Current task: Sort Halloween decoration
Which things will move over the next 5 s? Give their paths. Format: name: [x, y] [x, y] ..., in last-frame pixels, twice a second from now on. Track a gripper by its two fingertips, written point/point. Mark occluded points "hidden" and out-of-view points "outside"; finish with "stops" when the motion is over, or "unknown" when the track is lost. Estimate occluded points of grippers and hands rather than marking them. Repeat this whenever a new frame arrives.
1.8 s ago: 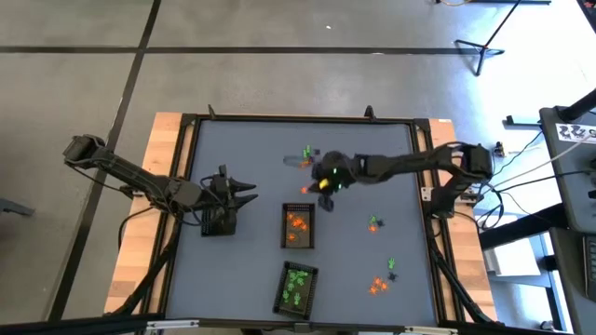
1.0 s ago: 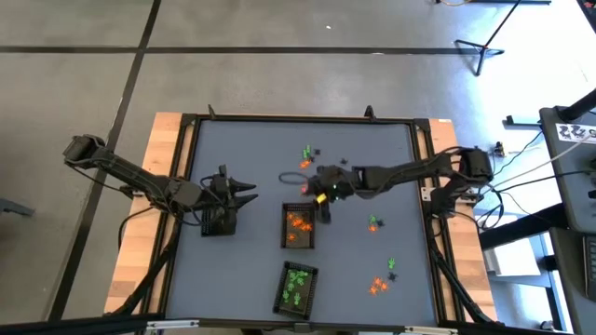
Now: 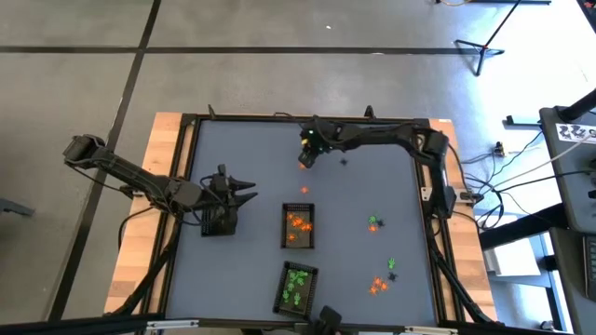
robot's right gripper: [304, 150]/[309, 144] [307, 152]/[310, 148] [309, 150]/[309, 150] [301, 181]/[301, 181] [300, 261]/[300, 261] [303, 282]/[300, 275] [301, 223]/[300, 214] [305, 173]/[305, 165] [307, 174]/[307, 166] [309, 170]/[309, 166] [309, 171]/[309, 171]

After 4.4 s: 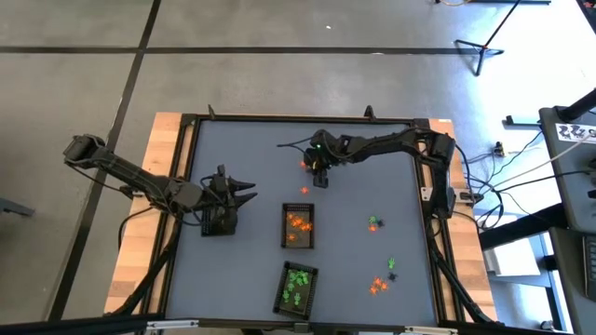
orange spider decoration: [304, 164] hidden hidden [310, 165] [310, 165] [310, 165] [308, 167] [306, 196] [303, 228] [302, 240] [302, 242]
robot's right gripper: [309, 171]/[309, 165] [309, 170]/[309, 170] [307, 177]/[307, 177] [319, 172]/[320, 165] [316, 173]/[317, 168] [312, 173]/[314, 164] [314, 171]/[314, 170] [313, 183]/[313, 183] [306, 232]/[305, 231] [337, 233]/[337, 222] [374, 242]/[377, 233]

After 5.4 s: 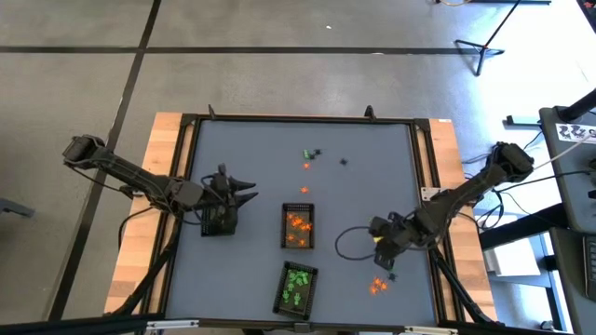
black spider decoration: [392, 276] hidden hidden hidden hidden [293, 232] [283, 207] [273, 211] [267, 211] stops
robot's left gripper: [256, 186]/[258, 193] [262, 199]/[263, 206] [267, 203]/[268, 211] [267, 203]/[268, 211] [267, 203]/[268, 210] [268, 206]/[268, 213] [267, 209]/[267, 216] [266, 208]/[267, 215] [271, 209]/[272, 217] stops
robot's right gripper: [374, 251]/[377, 243] [382, 272]/[385, 264] [390, 285]/[394, 277] [395, 276]/[397, 273] [385, 267]/[385, 266] [317, 248]/[317, 247] [284, 212]/[284, 211] [274, 212]/[274, 211] [268, 211]/[268, 210] stops

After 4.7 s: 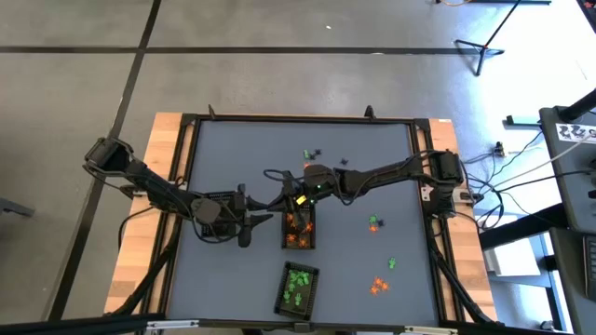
robot's left gripper: [273, 208]/[273, 216] [273, 206]/[274, 214] [272, 204]/[274, 211] [272, 205]/[273, 210] [273, 209]/[273, 209] [273, 209]/[273, 209] [272, 211]/[272, 211] [255, 215]/[255, 215] [219, 224]/[219, 224] [223, 209]/[225, 216] [247, 204]/[248, 212]
robot's right gripper: [267, 209]/[267, 208] [267, 209]/[267, 208] [266, 208]/[266, 207] [264, 210]/[264, 209] [264, 211]/[263, 210] [264, 215]/[263, 207] [264, 215]/[262, 201] [270, 206]/[269, 191] [285, 209]/[285, 194] [295, 207]/[296, 192] [319, 178]/[322, 165]

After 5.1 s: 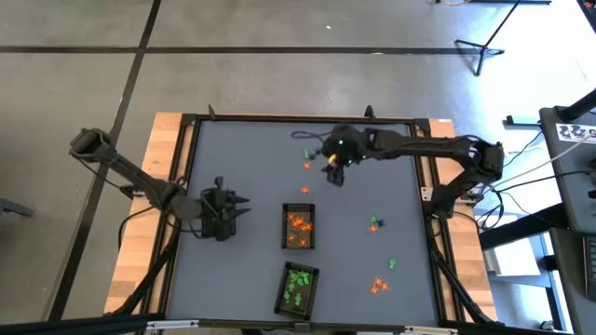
black spider decoration: [318, 152] [318, 152] [318, 152] [318, 152] [318, 152] [318, 152] [318, 152] [311, 156] [302, 161] [294, 166] [286, 173]
robot's left gripper: [250, 202]/[251, 210] [255, 187]/[256, 195] [256, 175]/[258, 183] [257, 176]/[258, 184] stops
robot's right gripper: [321, 171]/[325, 158] [348, 157]/[354, 147] [342, 160]/[347, 149] [343, 164]/[348, 156] [345, 158]/[346, 156] [326, 150]/[329, 142] [318, 153]/[321, 145] [322, 152]/[323, 151] [322, 149]/[322, 149] [298, 164]/[298, 163] [287, 174]/[287, 174]

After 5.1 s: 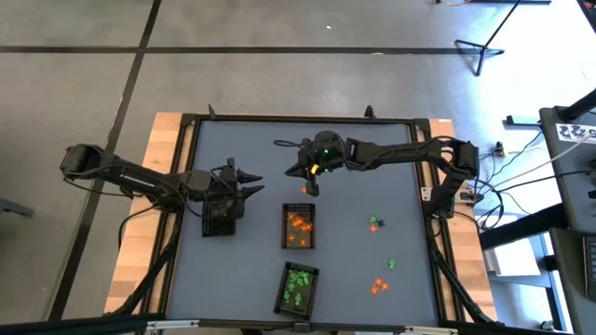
black spider decoration: [285, 174] [285, 174] [284, 177] [283, 177] [282, 178] [281, 179] [281, 179] [281, 178] [281, 178] [275, 178] [268, 178]
robot's left gripper: [263, 179]/[264, 186] [271, 180]/[274, 190] [275, 174]/[278, 186] [278, 172]/[281, 185] [280, 171]/[283, 183] [281, 175]/[283, 184] [282, 177]/[283, 182] [282, 177]/[283, 182] [282, 178]/[282, 178] [281, 176]/[281, 176] [264, 178]/[264, 178]

